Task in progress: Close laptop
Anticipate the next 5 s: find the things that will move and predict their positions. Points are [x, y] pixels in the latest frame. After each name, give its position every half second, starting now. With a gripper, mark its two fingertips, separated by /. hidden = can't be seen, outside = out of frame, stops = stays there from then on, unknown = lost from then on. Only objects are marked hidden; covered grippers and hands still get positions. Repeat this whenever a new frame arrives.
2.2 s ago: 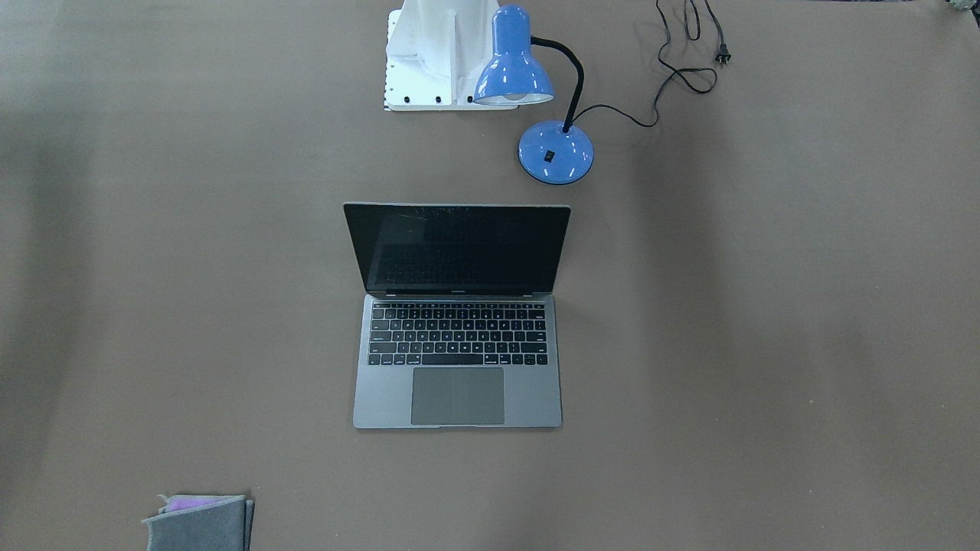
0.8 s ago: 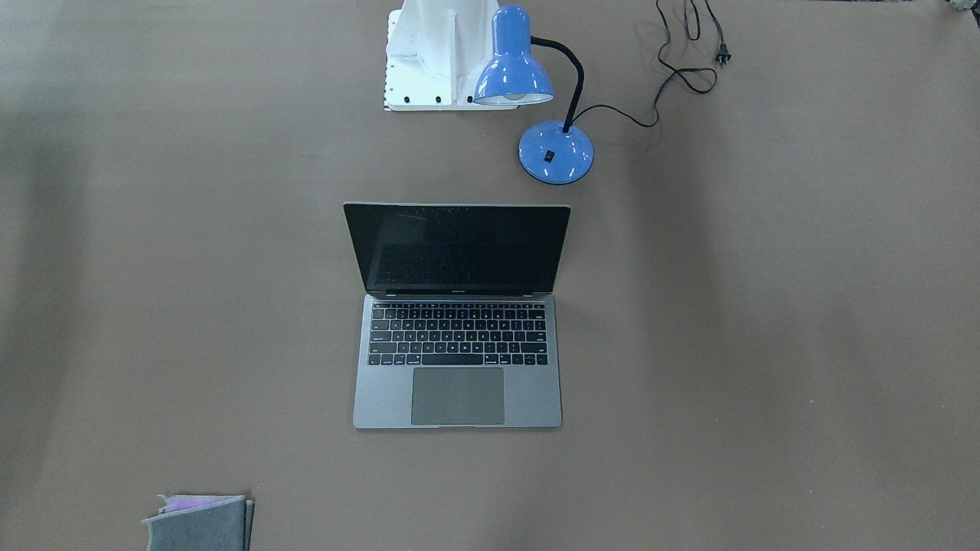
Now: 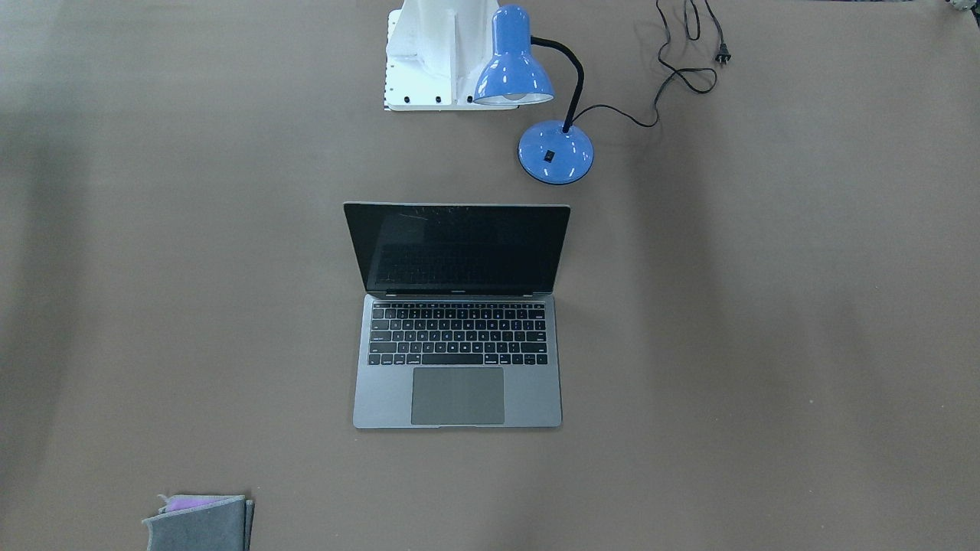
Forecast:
robot's left gripper: outside outside outside outside/[946, 110] [804, 126]/[761, 122] [676, 129]/[646, 129] [590, 146]/[590, 146] [564, 170]/[564, 170] [556, 189]/[556, 189] [554, 206]/[554, 206] [549, 220]/[549, 220]
robot's right gripper: outside outside outside [6, 135]/outside [180, 140]/[134, 152] [262, 142]/[240, 147] [299, 152]/[299, 152] [332, 172]/[332, 172] [352, 181]/[352, 181] [362, 200]/[362, 200] [365, 217]/[365, 217]

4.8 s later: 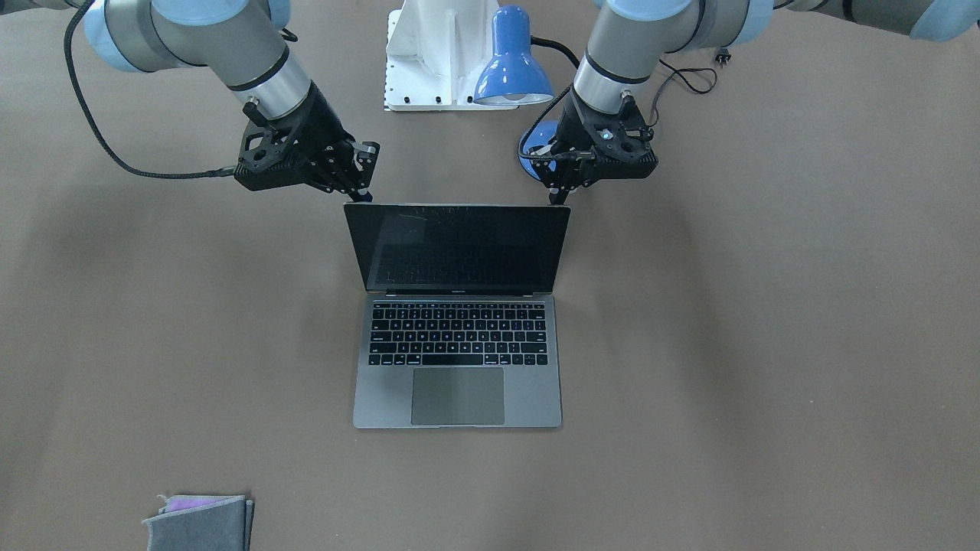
silver laptop: [458, 315] [458, 322] [457, 335] [457, 349] [457, 358] stops
robot's left gripper: [552, 211]/[552, 211] [546, 230]/[546, 230] [552, 270]/[552, 270] [553, 320]/[553, 320] [548, 369]/[548, 369] [546, 397]/[546, 397] [545, 388]/[545, 388] [689, 276]/[689, 276] [932, 180]/[908, 175] outside outside
robot's right gripper: [364, 209]/[364, 209] [367, 222]/[367, 222] [371, 251]/[371, 251] [380, 305]/[380, 305] [395, 351]/[395, 351] [392, 372]/[392, 372] [383, 369]/[383, 369] [172, 304]/[172, 304] outside outside outside

